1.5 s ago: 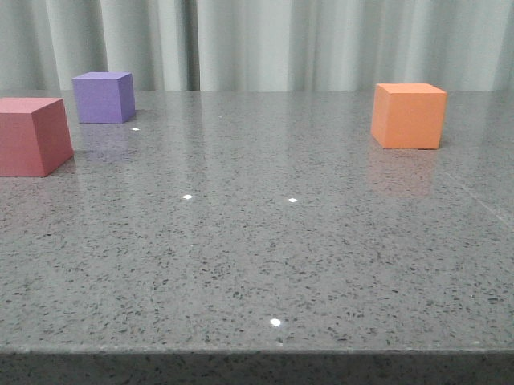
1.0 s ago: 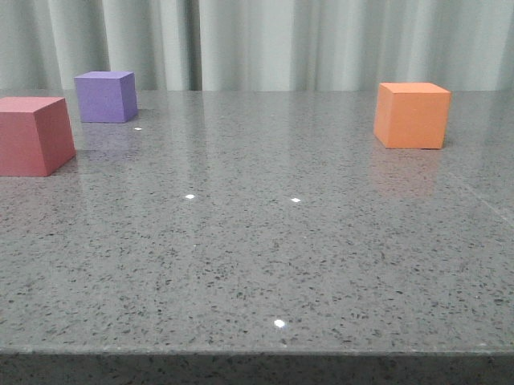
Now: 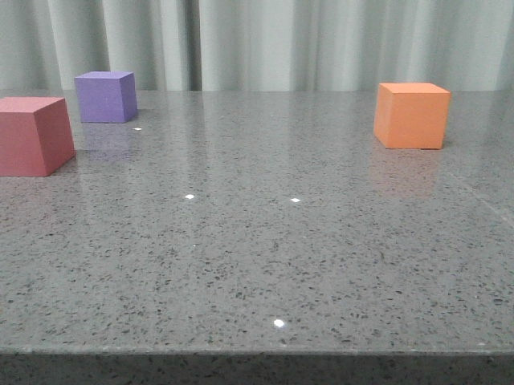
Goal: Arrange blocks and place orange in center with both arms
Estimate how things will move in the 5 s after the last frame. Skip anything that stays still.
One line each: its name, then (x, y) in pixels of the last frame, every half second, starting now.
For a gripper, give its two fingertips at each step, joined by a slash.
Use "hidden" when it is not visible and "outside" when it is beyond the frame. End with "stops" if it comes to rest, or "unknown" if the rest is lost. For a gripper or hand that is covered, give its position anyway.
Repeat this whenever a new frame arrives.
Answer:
orange block: (410, 115) (410, 115) (410, 115) (410, 115) (373, 83) (262, 86) (222, 102) (217, 110) stops
right gripper: outside outside outside (370, 107)/(447, 107) (339, 82)/(405, 79) (231, 88)/(289, 90) (193, 105)/(250, 107) (186, 112)/(248, 114) (182, 112)/(252, 115) outside outside

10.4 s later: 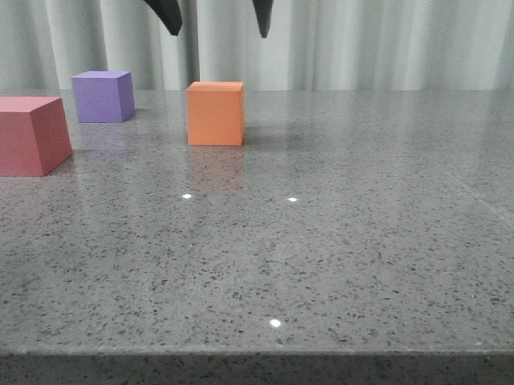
orange block: (215, 113) (215, 113) (215, 113) (205, 98) (156, 55) (89, 21) (77, 55) (64, 88) (71, 87) (76, 110) (78, 111)
left gripper: (175, 35)/(264, 38) (175, 66)/(260, 68) (175, 97)/(255, 97) (171, 91)/(239, 93) (126, 49)/(186, 52) (57, 14)/(119, 17) (45, 47)/(106, 51) (34, 81)/(92, 86) (40, 81)/(99, 85) (47, 103)/(104, 108) (33, 103)/(113, 107)

